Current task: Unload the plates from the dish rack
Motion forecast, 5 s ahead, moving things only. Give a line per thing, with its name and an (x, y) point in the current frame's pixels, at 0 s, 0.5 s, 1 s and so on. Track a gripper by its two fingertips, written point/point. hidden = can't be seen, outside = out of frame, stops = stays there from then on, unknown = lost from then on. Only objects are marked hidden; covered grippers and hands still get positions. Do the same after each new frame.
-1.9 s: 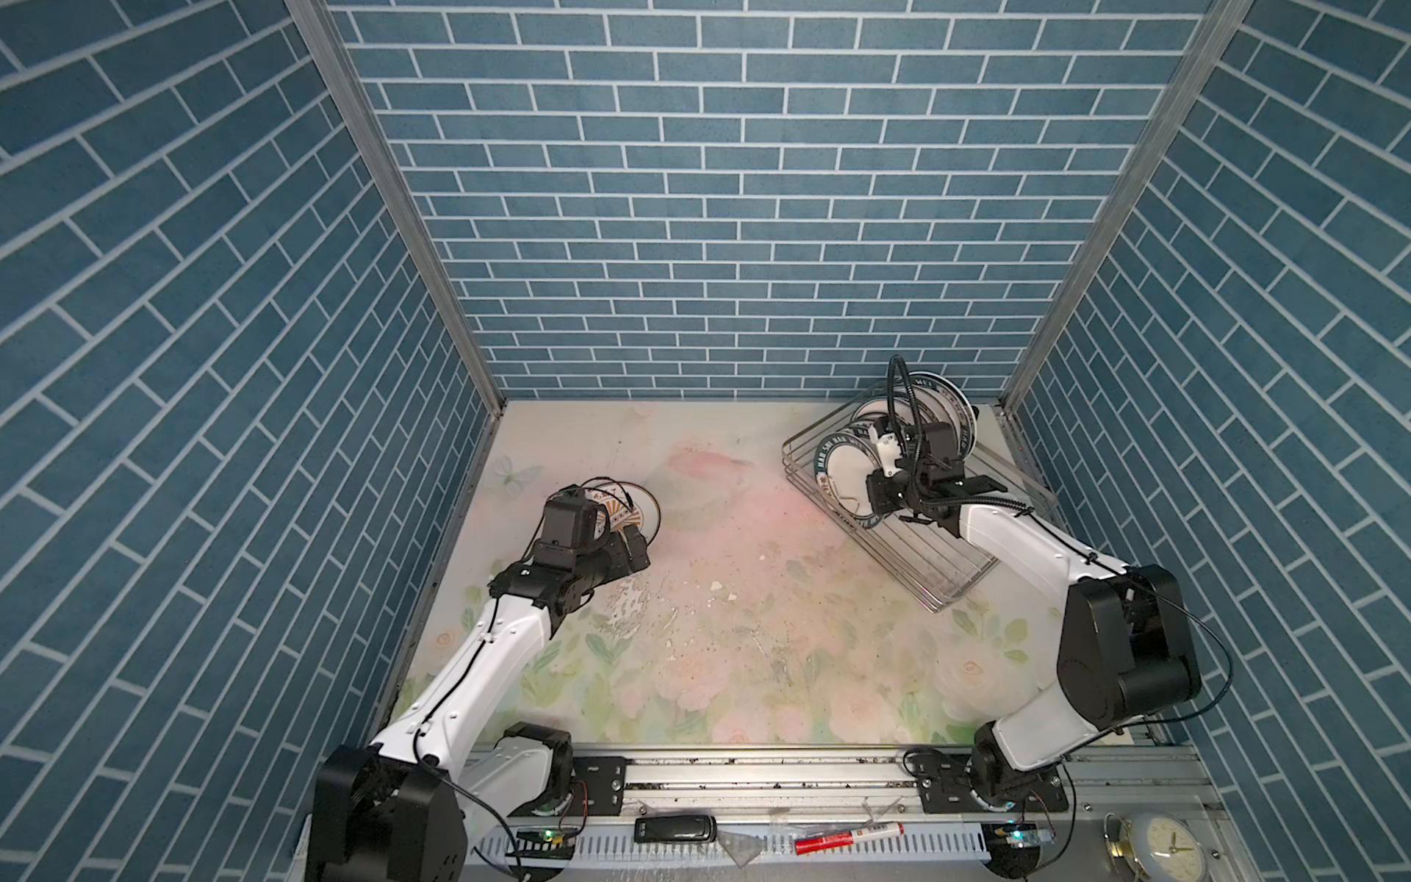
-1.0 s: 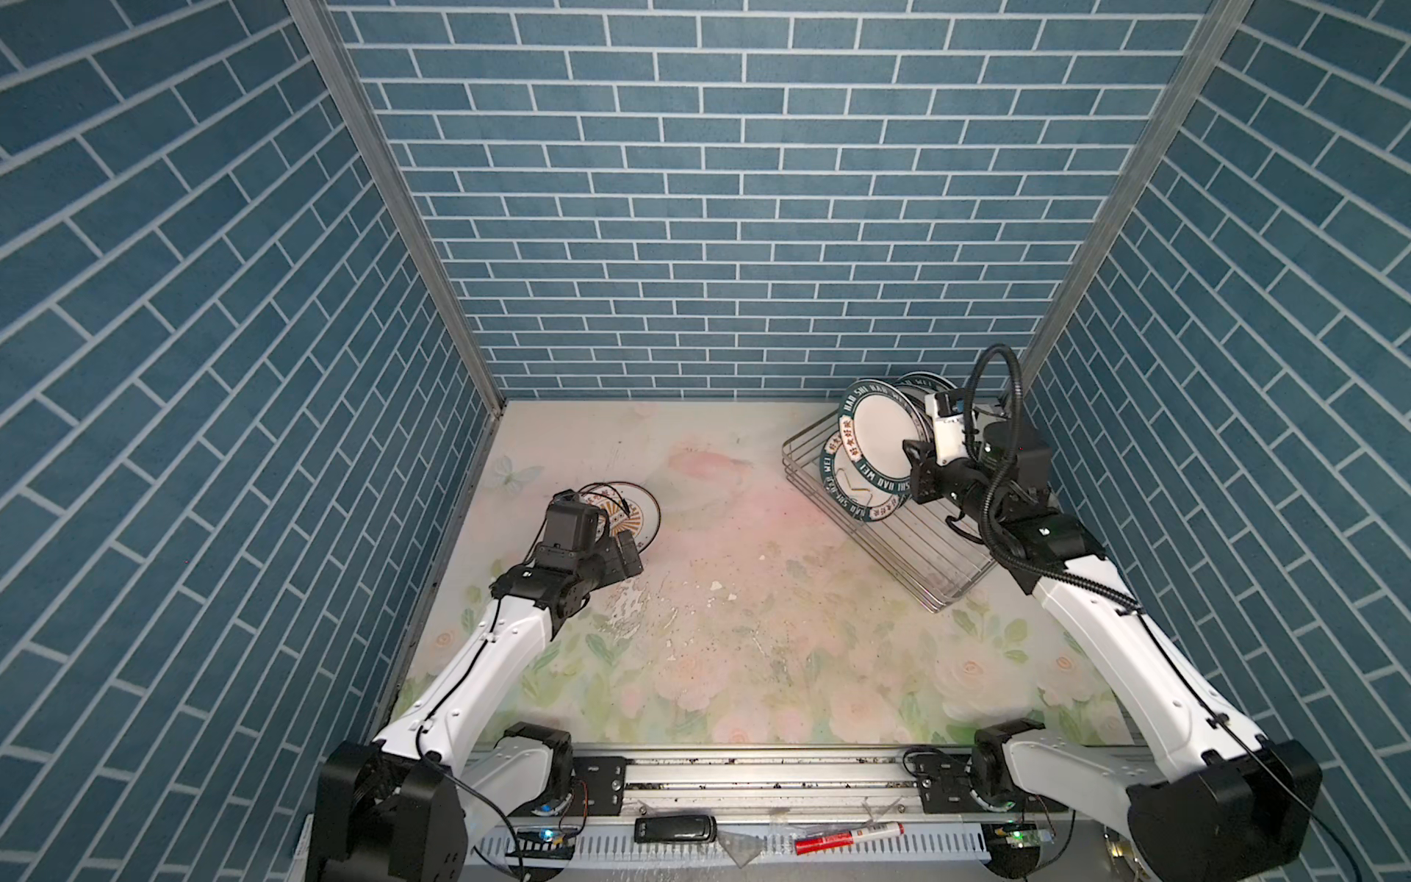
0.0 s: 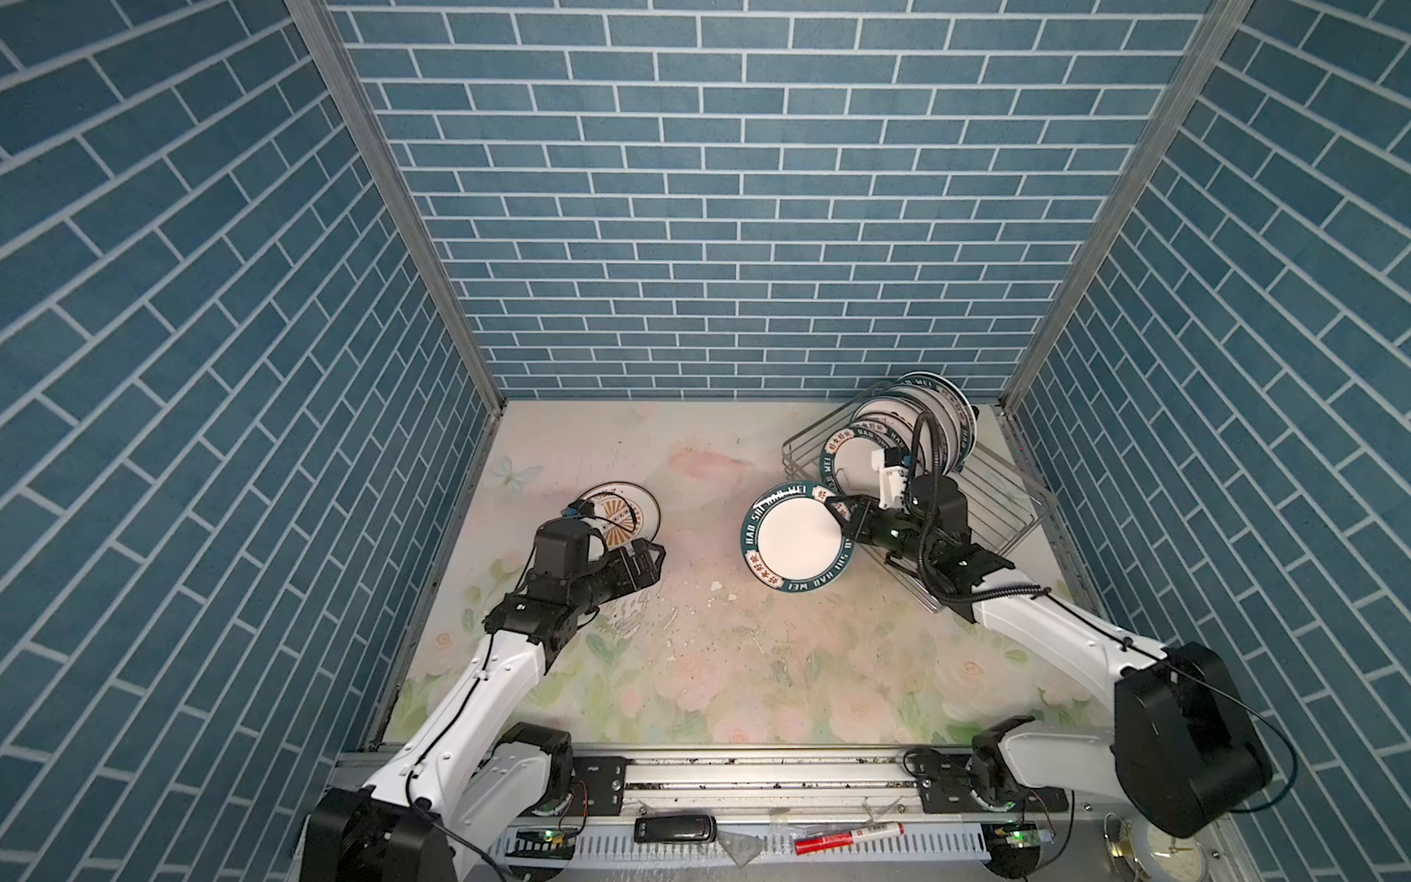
white plate with green lettered rim: (796, 538) (744, 544) (716, 545) (702, 546) (668, 536) (626, 523) (609, 523) stops
robot's left gripper: (618, 568)/(663, 551) (650, 572)/(683, 553) (665, 562)/(681, 552) (668, 553)/(671, 550) (635, 552)/(637, 550) (592, 533)/(594, 531) (580, 532)/(582, 530) (574, 526)/(580, 519) (571, 542)/(583, 526) stops
robot's right gripper: (826, 502)/(828, 502) (768, 512)/(770, 513) (732, 509)/(734, 510) (723, 514)/(727, 517) (711, 508)/(733, 517) (738, 513)/(779, 515) (754, 538)/(797, 535) (752, 544)/(794, 540) stops

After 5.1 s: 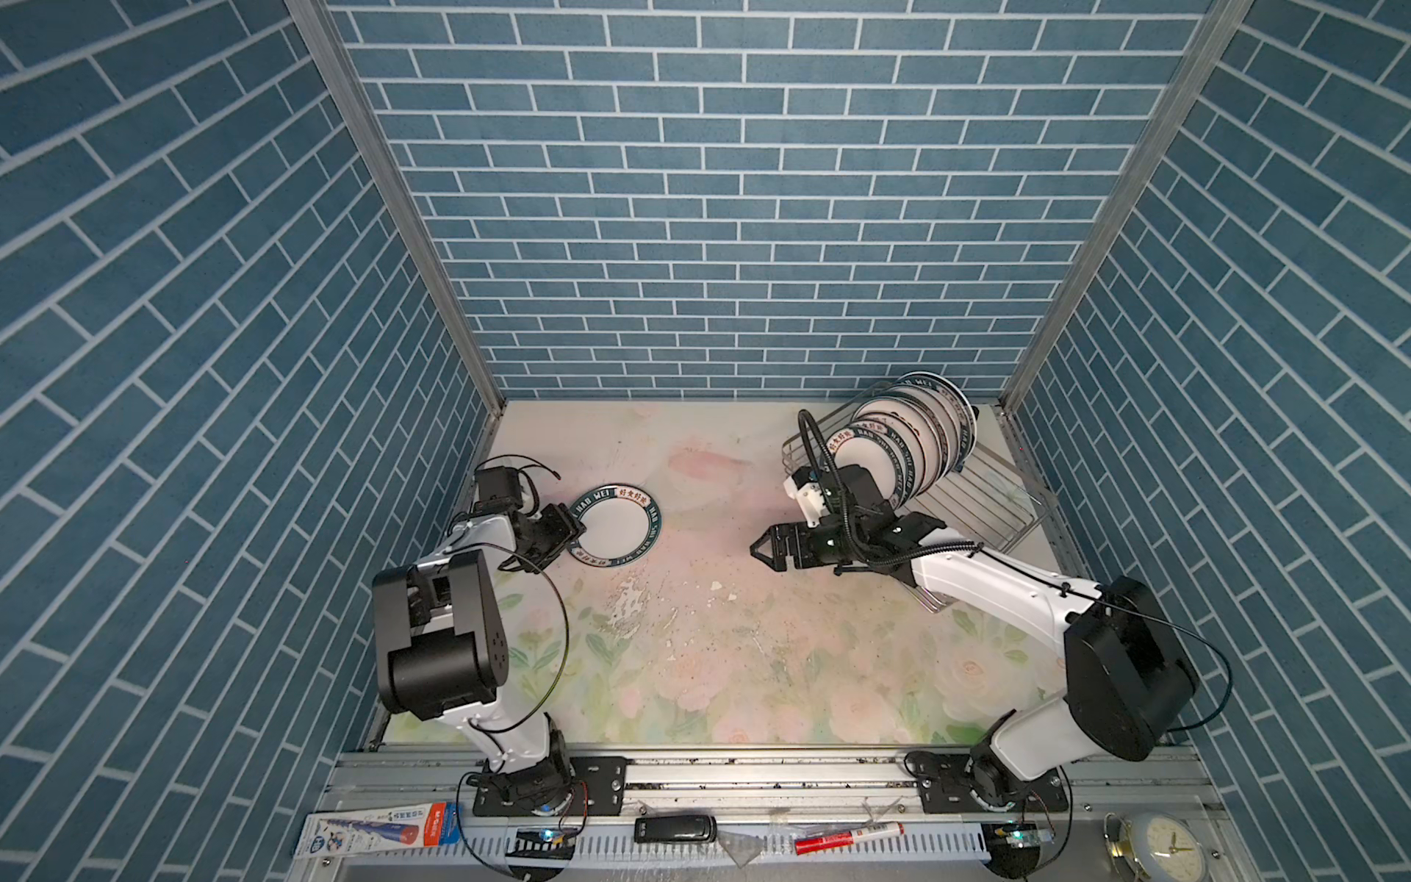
white plate with green lettered rim: (862, 472) (862, 472) (862, 472) (862, 472) (862, 472) (863, 472) (864, 472) (861, 471) (869, 462) (882, 436) (872, 446)
robot's left gripper: (559, 550)/(585, 527) (538, 555)/(573, 527) (538, 563)/(580, 530) (546, 576)/(587, 542) (545, 571)/(586, 538) (545, 571)/(586, 538) (545, 572)/(586, 538) (547, 570)/(588, 538) (550, 565)/(590, 533) stops
robot's right gripper: (752, 551)/(793, 546) (805, 511)/(857, 498) (868, 471)/(924, 464) (864, 473)/(909, 469) (868, 473)/(896, 470) (868, 460)/(881, 457) (870, 460)/(877, 458) (871, 461)/(875, 460) (882, 456)/(886, 455) (898, 424)/(902, 423) (916, 424)/(921, 423)

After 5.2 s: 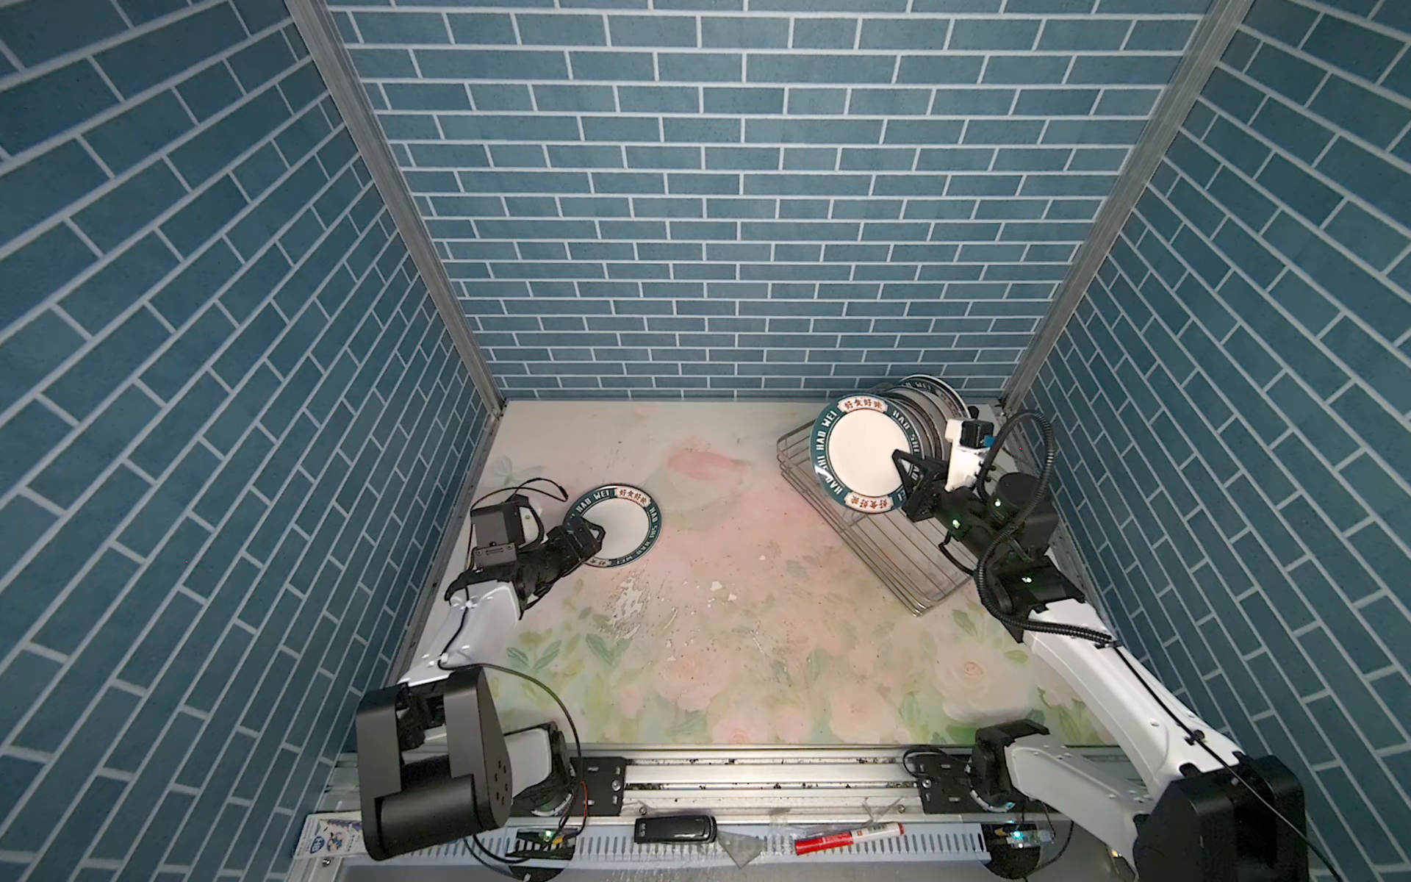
white plate with green lettered rim: (866, 452) (789, 501) (755, 523) (722, 524) (698, 530) (694, 531) (675, 531) (638, 533) (602, 536) stops
robot's left gripper: (566, 561)/(603, 531) (586, 557)/(624, 530) (622, 560)/(656, 535) (644, 557)/(674, 534) (656, 548)/(672, 535) (662, 539)/(667, 534) (662, 540)/(665, 538) (610, 532)/(611, 530) (571, 543)/(574, 541) (570, 532)/(572, 530) (564, 546)/(575, 533)
robot's right gripper: (895, 453)/(898, 452) (820, 496)/(823, 497) (777, 521)/(779, 523) (746, 523)/(747, 525) (721, 528)/(722, 530) (715, 529)/(719, 535) (698, 522)/(723, 548) (732, 526)/(776, 538) (754, 531)/(803, 539) (753, 540)/(802, 547) (753, 544)/(801, 551)

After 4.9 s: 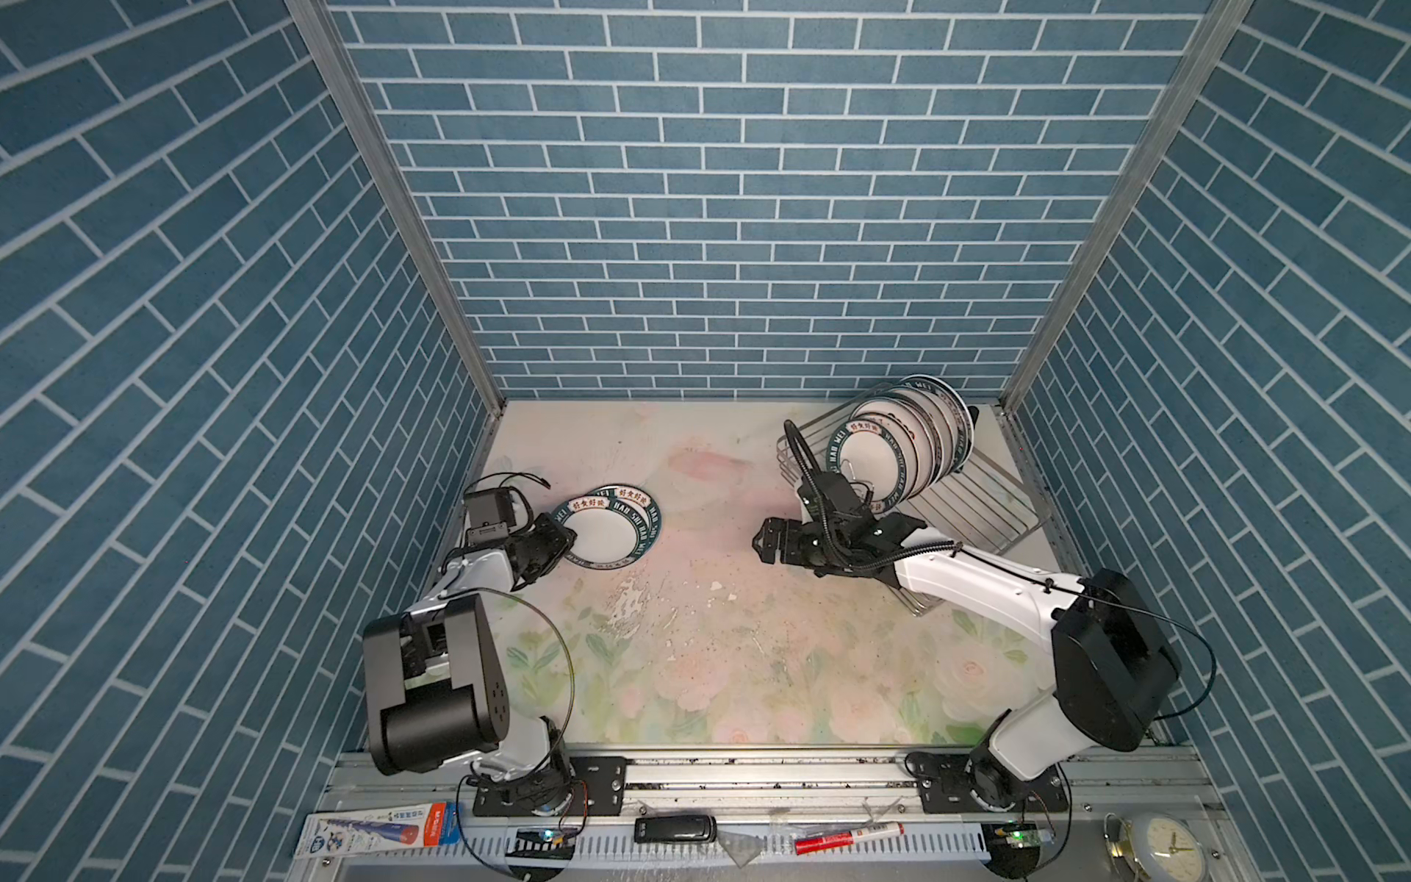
robot's left gripper: (565, 544)/(575, 533) (565, 551)/(582, 534) (565, 545)/(590, 525) (566, 543)/(596, 523) (555, 553)/(601, 527) (556, 561)/(604, 534) (607, 543)/(659, 532) (593, 541)/(647, 530) stops
robot's right gripper: (754, 544)/(802, 551) (752, 542)/(799, 549) (752, 542)/(799, 549) (753, 546)/(801, 553) (761, 551)/(809, 555) (845, 474)/(902, 470) (874, 473)/(928, 469) (864, 465)/(911, 462) (870, 450)/(892, 448) (872, 450)/(884, 449) (873, 456)/(878, 455)

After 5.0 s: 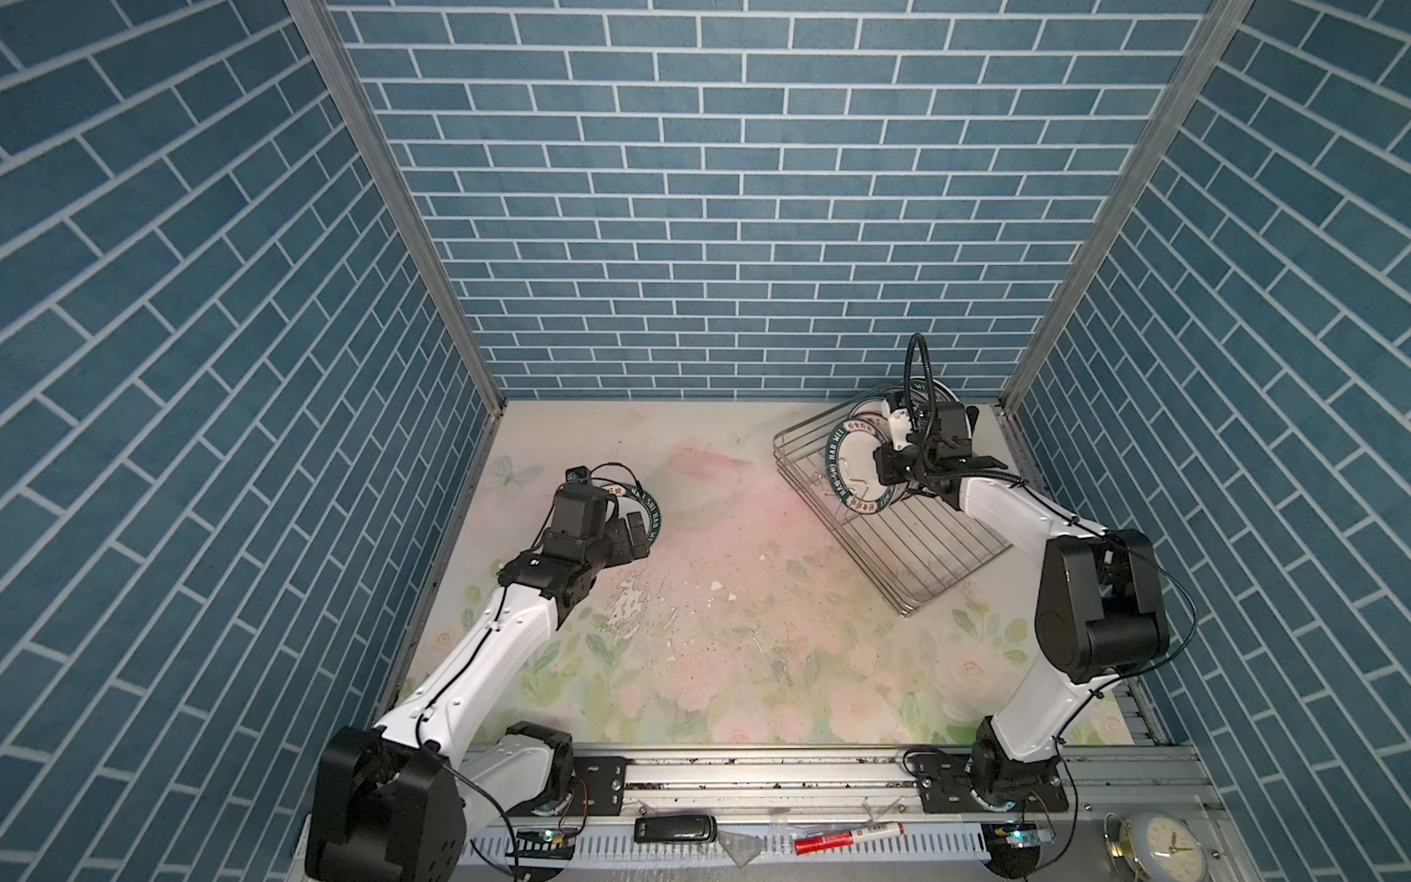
white plate with green lettered rim: (866, 465) (871, 463) (884, 450) (889, 441) (797, 477) (747, 493) (736, 493) (734, 488) (732, 492) (661, 504) (591, 516)
robot's left gripper: (584, 537)/(640, 526) (598, 523)/(652, 513) (606, 501)/(659, 492) (611, 500)/(663, 492) (648, 493)/(694, 489) (677, 498)/(711, 492) (697, 501)/(711, 497) (701, 494)/(704, 493) (696, 493)/(698, 492) (623, 497)/(625, 496) (568, 528)/(570, 526)
robot's right gripper: (873, 456)/(878, 455) (878, 455)/(883, 454) (894, 440)/(898, 439) (903, 436)/(908, 435) (807, 468)/(811, 468) (770, 480)/(773, 481) (755, 486)/(757, 487) (751, 485)/(757, 490) (739, 473)/(766, 487) (800, 466)/(851, 469) (833, 486)/(890, 484)

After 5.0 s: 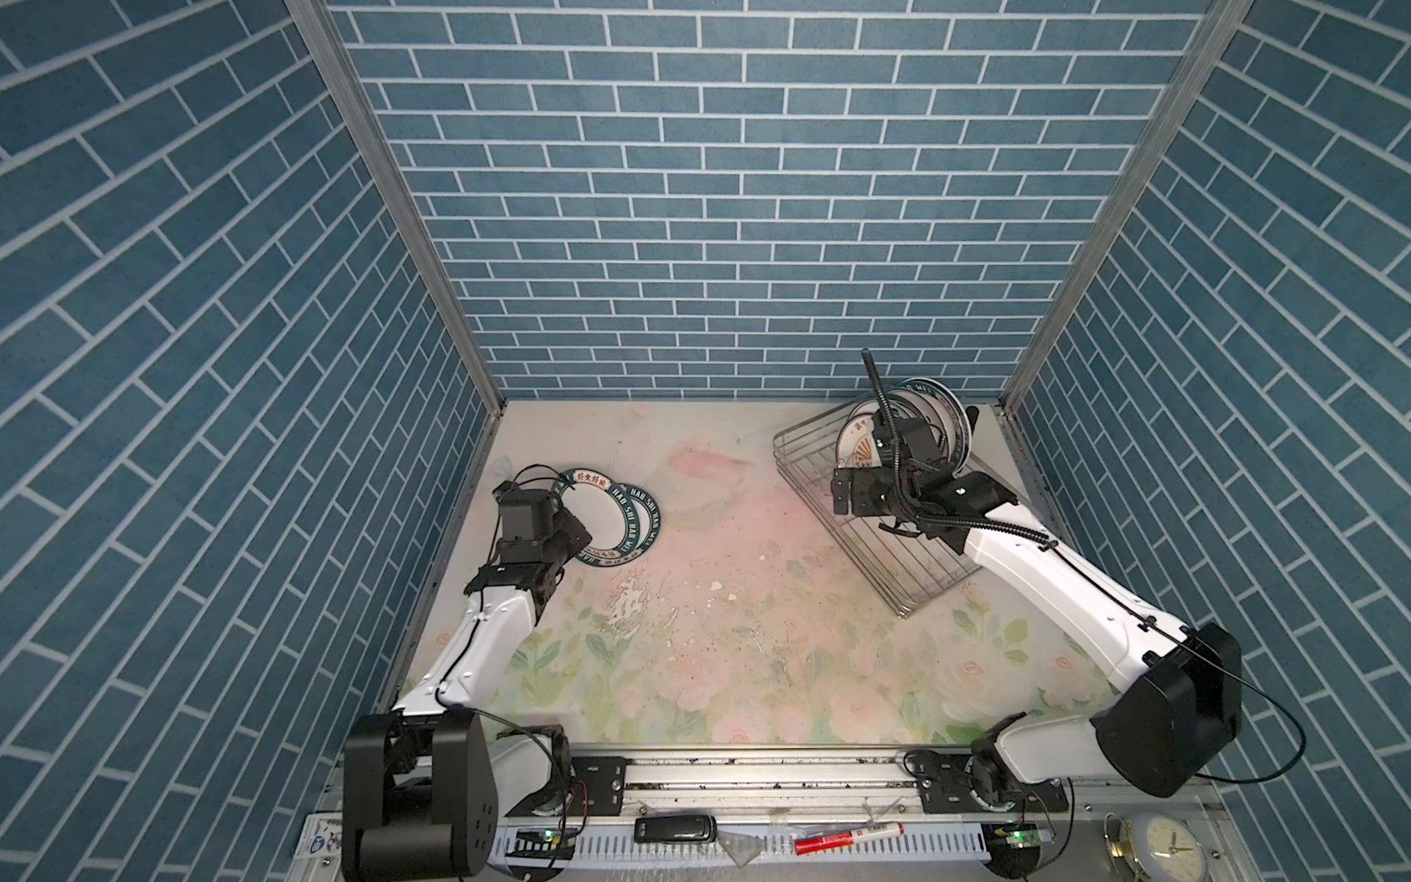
white plate with green lettered rim: (591, 516) (593, 514) (600, 512) (604, 518) (610, 520) (617, 520) stops
robot's left gripper: (568, 528)/(570, 526) (570, 526)/(571, 524) (573, 525)/(577, 521) (572, 542)/(581, 532) (575, 553)/(589, 538) (574, 555)/(599, 528) (582, 548)/(611, 522) (580, 548)/(611, 521) (569, 542)/(609, 508) stops
robot's right gripper: (833, 486)/(890, 484) (831, 495)/(886, 492) (824, 497)/(878, 493) (820, 499)/(874, 495) (819, 499)/(872, 495) (819, 502)/(872, 496) (819, 502)/(872, 497) (831, 502)/(886, 494) (861, 474)/(914, 469) (867, 462)/(916, 457) (872, 463)/(910, 459)

